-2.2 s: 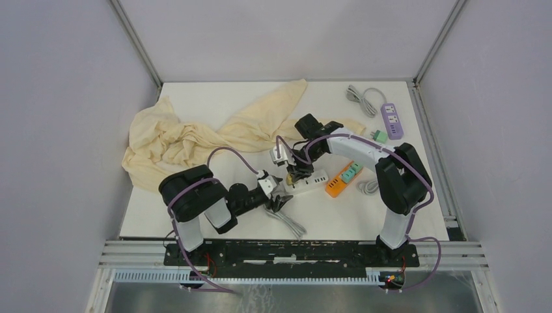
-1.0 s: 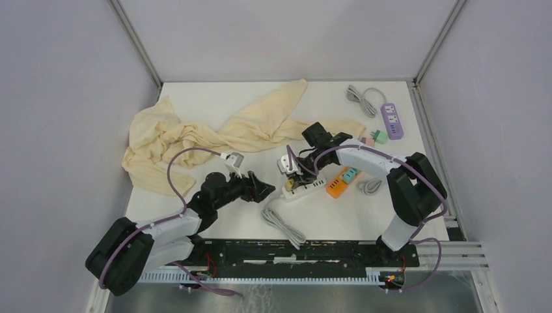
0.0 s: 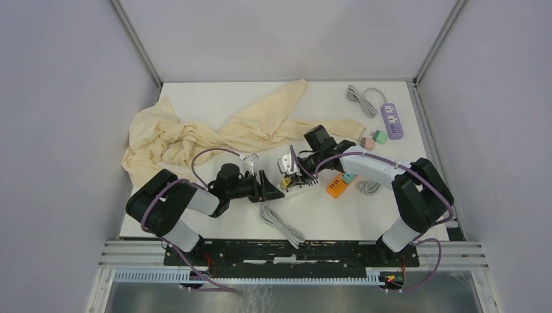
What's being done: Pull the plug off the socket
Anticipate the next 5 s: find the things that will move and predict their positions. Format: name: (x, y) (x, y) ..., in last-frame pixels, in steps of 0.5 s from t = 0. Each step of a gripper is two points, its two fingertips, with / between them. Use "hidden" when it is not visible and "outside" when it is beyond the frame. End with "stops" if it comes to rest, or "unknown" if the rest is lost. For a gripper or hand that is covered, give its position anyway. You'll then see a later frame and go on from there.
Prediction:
robot's left gripper: (276, 196)/(284, 195) (278, 195)/(283, 194) (277, 195)/(280, 194) (273, 192)/(276, 190) (272, 191)/(275, 190) (272, 192)/(276, 191) (273, 192)/(276, 191) (274, 190)/(277, 188) (272, 189)/(275, 188) (272, 187)/(275, 185) (272, 184)/(276, 183)

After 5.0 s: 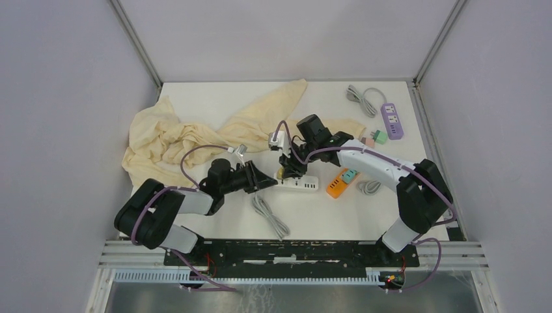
white power strip: (296, 182) (295, 182) (298, 183) (298, 184) (299, 185) (297, 183) (297, 183) (298, 180) (296, 179) (292, 174) (284, 173)
robot's right gripper: (282, 176)/(282, 169) (280, 178)/(280, 171) (282, 177)/(283, 170) (281, 178)/(282, 172) (281, 179)/(282, 173) (275, 177)/(277, 171) (277, 177)/(278, 171) (281, 171)/(282, 165) (281, 172)/(282, 165) (284, 165)/(285, 159) (278, 158)/(279, 153)

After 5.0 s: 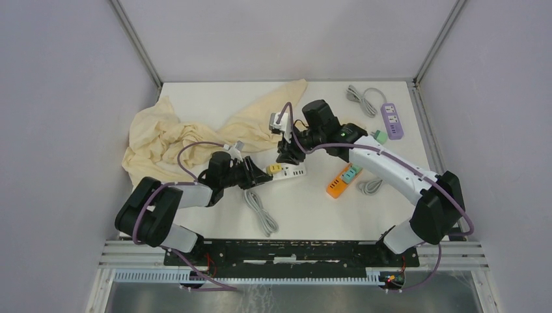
yellow plug: (274, 169) (273, 170) (272, 170) (275, 160) (298, 142) (355, 124) (368, 132) stops
robot's left gripper: (265, 180)/(271, 178) (266, 182)/(271, 180) (264, 182)/(270, 180) (265, 183)/(270, 181) (262, 181)/(268, 180) (262, 179)/(267, 178) (262, 178)/(266, 177) (265, 174)/(269, 173) (273, 174)/(277, 173) (277, 176)/(281, 175) (273, 169)/(281, 168)
robot's right gripper: (277, 160)/(279, 151) (277, 180)/(275, 155) (270, 172)/(270, 169) (271, 174)/(270, 167) (292, 148)/(294, 142) (355, 117)/(360, 116) (360, 123)/(373, 125) (337, 120)/(347, 108) (303, 172)/(300, 145) (290, 185)/(284, 163) (288, 176)/(286, 162)

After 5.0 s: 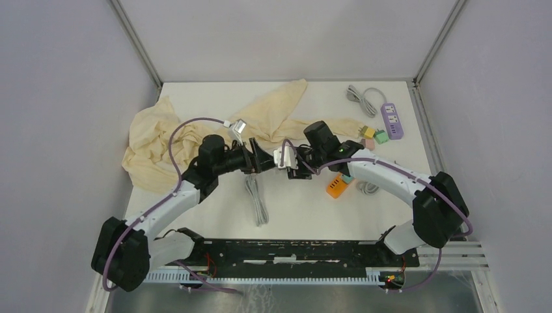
white power strip: (288, 169) (315, 151) (333, 126) (340, 126) (342, 128) stops
robot's left gripper: (269, 163)/(280, 162) (233, 142)/(254, 146) (222, 152)/(245, 156) (218, 152)/(241, 156) (219, 153)/(242, 157) (232, 156)/(253, 164) (284, 182)/(298, 193) (312, 176)/(331, 193) (326, 178)/(344, 193) (332, 179)/(347, 191) (333, 183)/(343, 191)
robot's right gripper: (291, 175)/(289, 160) (305, 154)/(308, 142) (317, 123)/(326, 113) (334, 121)/(346, 119) (332, 117)/(351, 114) (337, 117)/(350, 103) (333, 137)/(344, 121) (333, 136)/(345, 122) (334, 136)/(347, 122) (337, 134)/(351, 120) (338, 133)/(352, 120)

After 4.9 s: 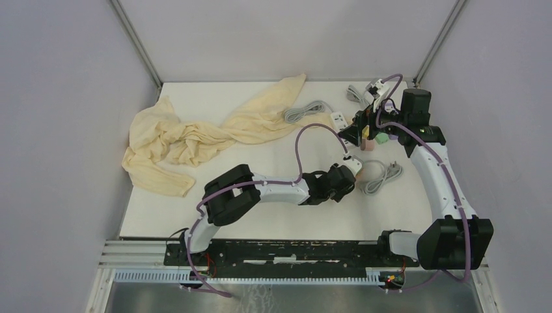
orange power strip: (345, 179) (316, 197) (294, 207) stops
green plug: hidden (329, 188) (307, 199) stops
robot's left gripper: (334, 183)/(342, 190) (301, 196)/(308, 207) (275, 202)/(285, 221) (272, 195)/(285, 216) (275, 198)/(288, 219) (279, 196)/(291, 218) (281, 199)/(292, 219) (284, 203)/(290, 215) stops
robot's right gripper: (338, 133)/(352, 120) (336, 136)/(348, 121) (328, 174)/(327, 149) (319, 202)/(308, 182) (310, 206)/(302, 194) (308, 204)/(303, 198) stops

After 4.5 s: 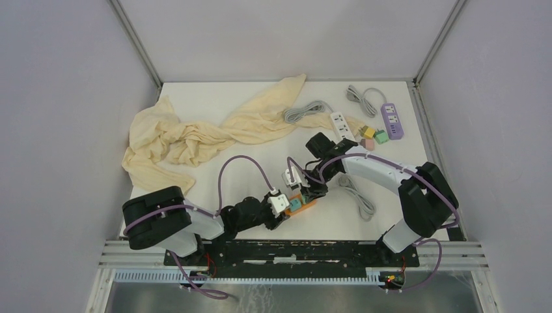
green plug: (306, 198) (306, 199) (306, 198) (307, 197) (324, 177) (349, 151) (359, 155) (363, 155) (363, 155) hidden hidden
robot's right gripper: (306, 201)/(303, 195) (307, 203)/(303, 196) (307, 198)/(304, 192) (304, 206)/(300, 200) (320, 177)/(318, 170) (347, 147)/(351, 143) (355, 152)/(360, 149) (358, 152)/(367, 147) (345, 145)/(351, 137) (335, 184)/(329, 161) (324, 198)/(314, 177)

